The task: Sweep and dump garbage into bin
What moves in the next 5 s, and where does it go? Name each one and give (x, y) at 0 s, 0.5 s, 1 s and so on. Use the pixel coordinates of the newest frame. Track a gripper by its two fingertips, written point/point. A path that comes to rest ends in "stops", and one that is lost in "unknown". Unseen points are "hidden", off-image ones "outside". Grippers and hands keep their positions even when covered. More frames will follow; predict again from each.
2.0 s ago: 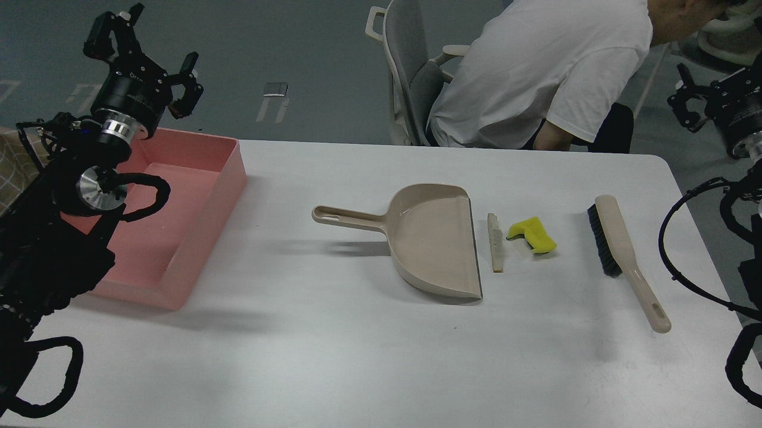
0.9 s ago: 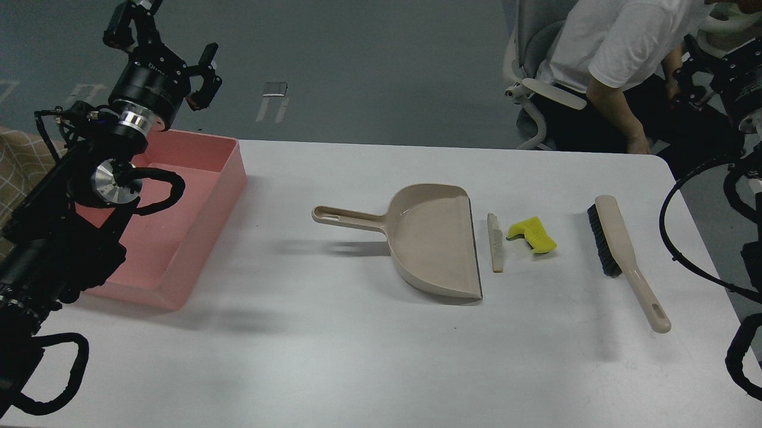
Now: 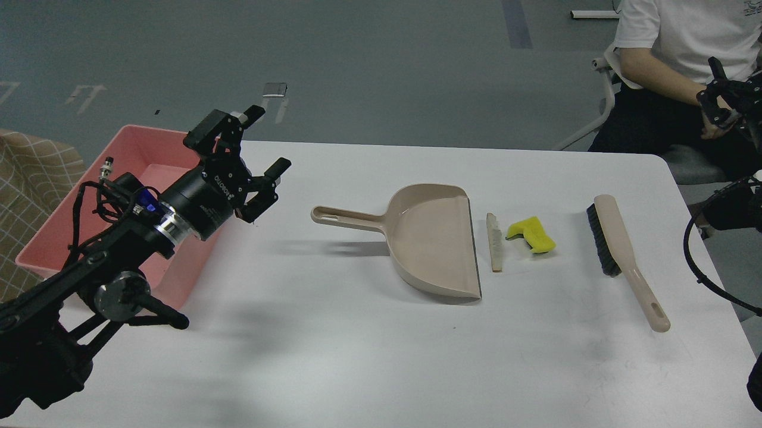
robot's left gripper: (267, 129)/(289, 175) (314, 212)/(319, 249) (316, 201)/(316, 235) (327, 198)/(327, 225) (329, 204)/(329, 211) (339, 208)/(339, 209) (323, 197)/(323, 197) (323, 196)/(323, 196) (323, 197)/(323, 197) (326, 205)/(326, 205) (326, 204)/(326, 204)
robot's right gripper: outside/(719, 54) outside/(734, 61) outside/(746, 75) outside/(754, 89) outside/(749, 92) outside/(748, 98) outside (645, 182)/(682, 202) (631, 250)/(677, 258) (622, 271)/(650, 276) (624, 279)/(637, 282)

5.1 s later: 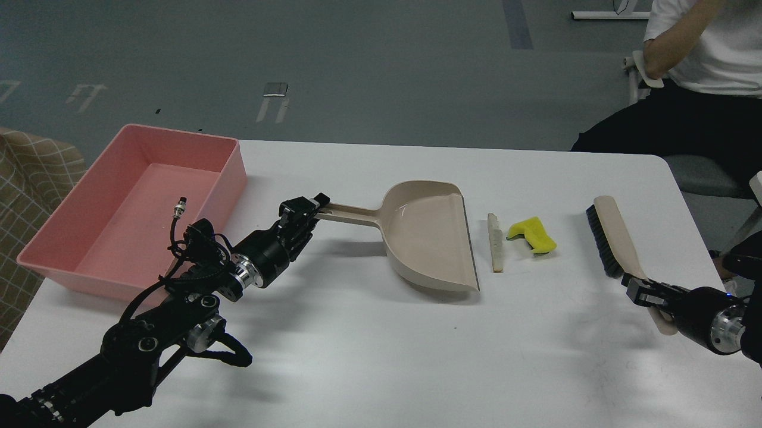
beige dustpan: (418, 232) (417, 232) (418, 238) (420, 226) (347, 194) (209, 152) (94, 126) (78, 157) (80, 118) (146, 61) (310, 107)
beige hand brush: (623, 254) (595, 250) (512, 258) (497, 211) (551, 188) (592, 205) (624, 219) (613, 219) (604, 216) (603, 221) (617, 221)
yellow sponge piece: (532, 234) (532, 234) (469, 233) (417, 213) (344, 179) (207, 146) (94, 125) (95, 160) (181, 191) (208, 181) (208, 181)
bread slice piece: (495, 243) (495, 243) (450, 253) (421, 244) (356, 210) (232, 172) (128, 148) (121, 189) (166, 226) (180, 237) (180, 237)
robot's left gripper: (325, 203)/(325, 203) (324, 202)/(324, 202) (329, 211)/(329, 211) (325, 199)/(325, 199) (288, 149)/(288, 150) (71, 74)/(72, 76) outside outside outside outside (235, 109)/(236, 111)
robot's right gripper: (624, 280)/(633, 282) (599, 275)/(600, 275) (507, 284)/(507, 284) (484, 244)/(484, 244) (599, 203)/(600, 204) (627, 235)/(627, 235) (624, 243)/(624, 243) (612, 243)/(612, 243) (603, 239)/(603, 239) (601, 245)/(601, 245) (618, 242)/(619, 242)

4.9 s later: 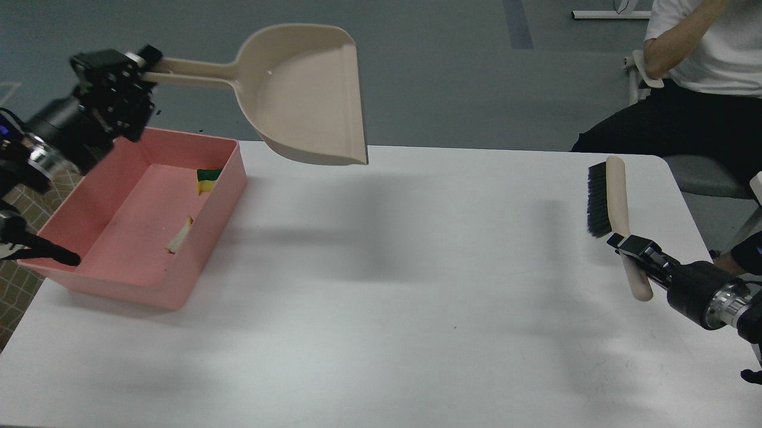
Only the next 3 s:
beige dustpan: (293, 92) (422, 211) (437, 235) stops
beige hand brush: (616, 219) (625, 235) (628, 251) (622, 261) (619, 266) stops
robot's left gripper: (201, 88)/(202, 90) (330, 184)/(330, 186) (342, 185)/(337, 213) (326, 176)/(320, 209) (279, 141)/(280, 178) (176, 40)/(207, 88) (84, 13)/(143, 58)
robot's right gripper: (616, 241)/(617, 242) (629, 269)/(630, 270) (625, 281)/(631, 283) (619, 280)/(638, 289) (647, 215)/(683, 236) (693, 88)/(693, 131) (700, 33)/(656, 85)

